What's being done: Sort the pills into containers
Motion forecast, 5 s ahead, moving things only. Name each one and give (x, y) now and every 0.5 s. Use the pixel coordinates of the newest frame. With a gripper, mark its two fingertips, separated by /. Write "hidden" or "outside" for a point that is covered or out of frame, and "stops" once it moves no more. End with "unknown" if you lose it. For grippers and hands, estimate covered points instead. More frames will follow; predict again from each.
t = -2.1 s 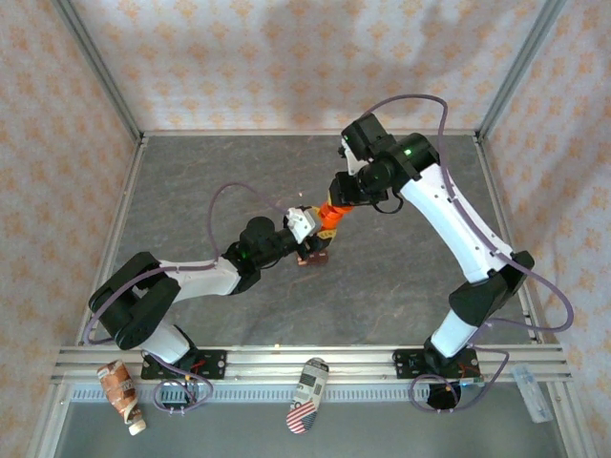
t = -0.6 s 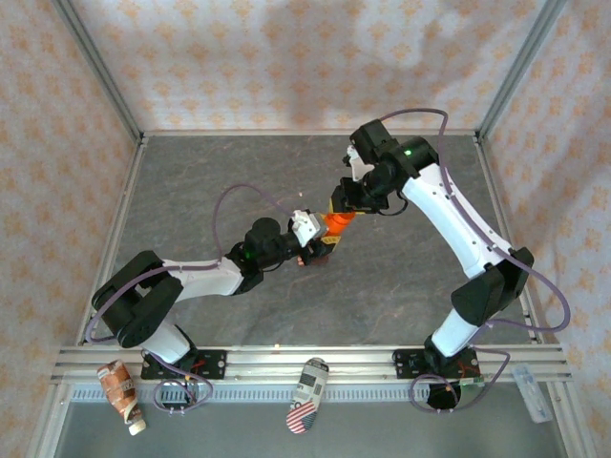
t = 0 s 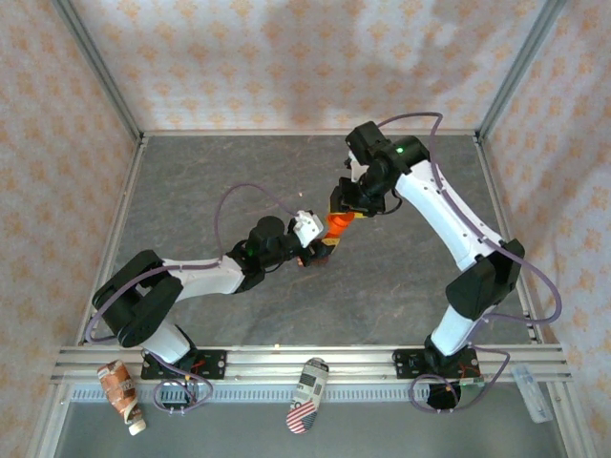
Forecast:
orange pill bottle: (337, 224) (341, 215) (340, 203) (337, 193) (340, 197) (340, 199) (338, 199) (336, 198) (334, 198) (334, 201) (334, 206)
robot's left gripper: (330, 224)/(338, 238) (335, 217)/(343, 231) (339, 214)/(347, 227) (337, 193)/(341, 205) (340, 204)/(343, 215) (340, 205)/(343, 216) (340, 208)/(343, 219) (333, 204)/(339, 214) (332, 201)/(339, 211) (333, 203)/(339, 215) (334, 209)/(339, 220)
robot's right gripper: (336, 212)/(349, 214) (333, 203)/(353, 208) (337, 178)/(367, 188) (353, 166)/(379, 167) (337, 178)/(361, 173) (335, 183)/(358, 178) (338, 187)/(352, 184) (337, 183)/(350, 185) (332, 179)/(347, 181) (330, 186)/(344, 183) (331, 192)/(345, 189)

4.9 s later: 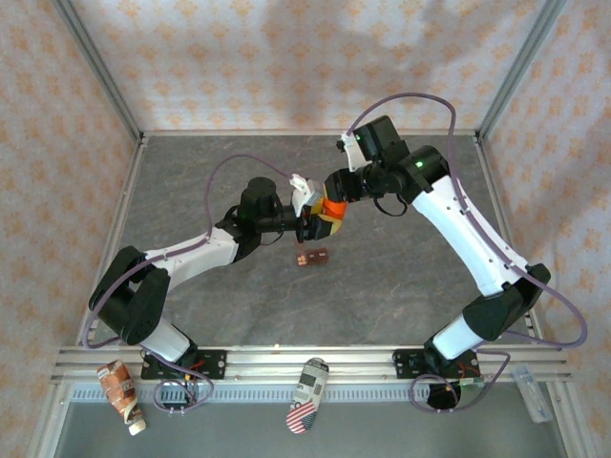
robot's left gripper: (334, 208)/(339, 219) (329, 211)/(336, 222) (330, 201)/(337, 213) (338, 195)/(341, 207) (341, 197)/(342, 208) (342, 198)/(343, 209) (343, 199)/(344, 209) (344, 198)/(345, 209) (340, 206)/(342, 217) (334, 214)/(338, 223) (333, 209)/(338, 219)
robot's right gripper: (330, 191)/(345, 188) (329, 192)/(344, 194) (329, 179)/(357, 182) (342, 172)/(372, 169) (334, 180)/(359, 175) (330, 179)/(355, 175) (332, 177)/(354, 173) (337, 176)/(351, 174) (339, 185)/(353, 181) (335, 193)/(348, 193) (334, 186)/(345, 188)

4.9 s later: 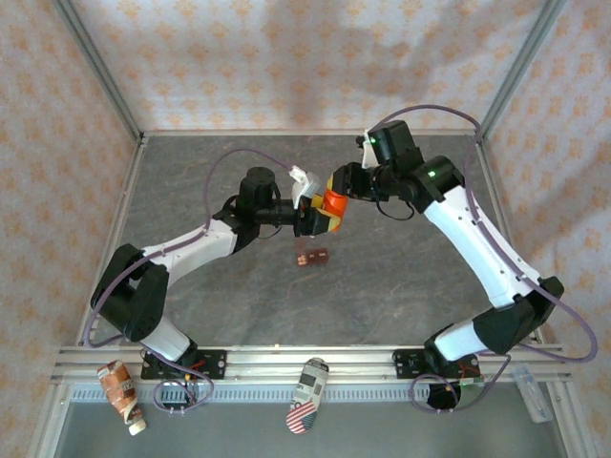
orange pill bottle: (334, 201) (329, 206) (331, 202) (333, 208) (334, 213) (335, 216) (334, 215) (334, 213) (340, 208) (343, 213) (343, 217)
robot's left gripper: (335, 208)/(339, 218) (328, 211)/(335, 222) (330, 205)/(337, 217) (334, 202)/(340, 217) (335, 211)/(339, 226) (335, 213)/(339, 228) (336, 214)/(339, 229) (330, 213)/(336, 226) (335, 209)/(341, 223) (342, 214)/(344, 229) (342, 217)/(344, 231)
robot's right gripper: (335, 185)/(347, 187) (331, 191)/(342, 194) (327, 184)/(349, 190) (349, 167)/(379, 167) (339, 195)/(366, 183) (331, 204)/(355, 192) (334, 205)/(348, 198) (332, 200)/(346, 200) (336, 178)/(367, 182) (341, 191)/(368, 181) (340, 202)/(364, 191)

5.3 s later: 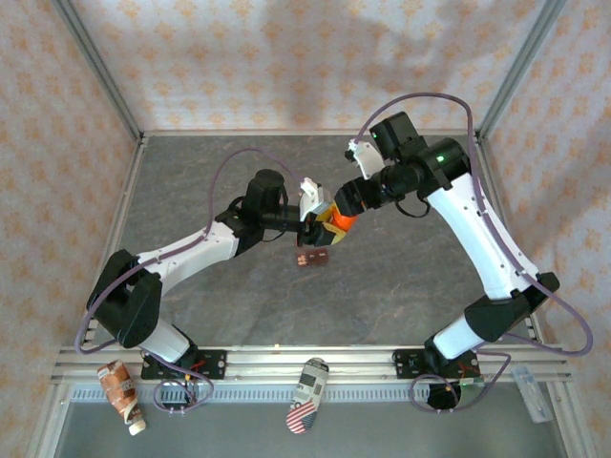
orange pill bottle: (343, 218) (339, 218) (338, 209) (337, 197) (338, 198) (340, 207) (338, 208) (333, 211) (331, 207) (338, 200) (342, 206)
robot's left gripper: (342, 217)/(344, 231) (335, 216)/(340, 229) (326, 210)/(334, 224) (328, 195)/(335, 209) (339, 205)/(342, 219) (340, 210)/(342, 224) (340, 211)/(342, 225) (330, 213)/(335, 226) (323, 207)/(331, 220) (336, 199)/(341, 213) (342, 211)/(344, 225)
robot's right gripper: (341, 206)/(363, 196) (339, 204)/(353, 202) (331, 199)/(347, 201) (345, 170)/(377, 173) (339, 194)/(365, 185) (339, 196)/(361, 187) (339, 198)/(356, 191) (332, 198)/(346, 197) (324, 191)/(346, 196) (354, 163)/(383, 162) (338, 190)/(365, 181)

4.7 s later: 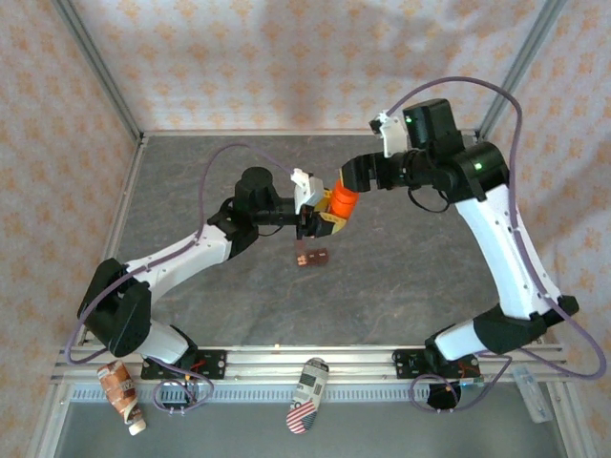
orange pill bottle: (342, 200) (343, 210) (341, 211) (336, 215) (335, 198) (343, 200) (343, 207) (340, 208) (343, 198) (346, 196) (347, 205)
robot's left gripper: (341, 203)/(344, 218) (342, 212)/(344, 226) (341, 213)/(344, 226) (330, 215)/(337, 228) (330, 199)/(337, 212) (343, 203)/(344, 217) (342, 208)/(344, 221) (334, 213)/(342, 225) (337, 198)/(345, 212) (346, 197)/(349, 211) (348, 207)/(349, 220)
robot's right gripper: (345, 176)/(373, 170) (337, 195)/(362, 186) (340, 199)/(354, 195) (333, 201)/(348, 203) (331, 175)/(361, 182) (339, 187)/(365, 178) (342, 192)/(357, 187) (338, 195)/(353, 198) (335, 167)/(364, 178) (345, 168)/(374, 163) (343, 188)/(366, 180)

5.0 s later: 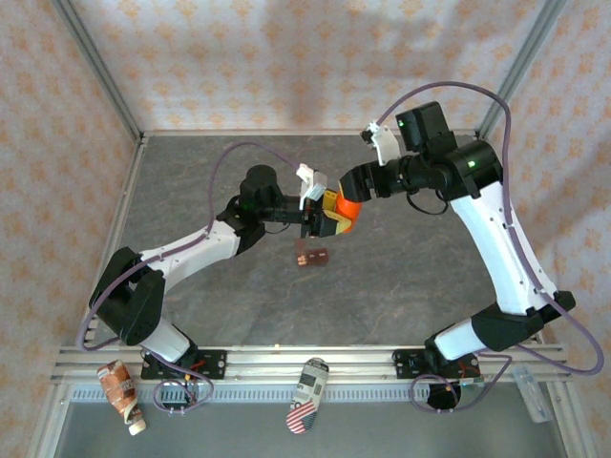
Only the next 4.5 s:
orange pill bottle: (347, 205) (347, 207) (336, 213) (338, 195) (344, 199) (345, 206) stops
robot's left gripper: (348, 207)/(349, 220) (347, 209)/(348, 222) (334, 212)/(341, 224) (335, 194)/(342, 207) (344, 200)/(347, 214) (344, 206)/(346, 219) (342, 207)/(345, 220) (330, 209)/(338, 222) (340, 197)/(345, 211) (344, 206)/(347, 219)
robot's right gripper: (343, 188)/(366, 181) (346, 192)/(360, 188) (335, 196)/(350, 198) (337, 168)/(366, 177) (338, 177)/(367, 169) (341, 193)/(363, 186) (342, 193)/(357, 191) (334, 193)/(350, 197) (344, 175)/(376, 177) (336, 193)/(354, 191)

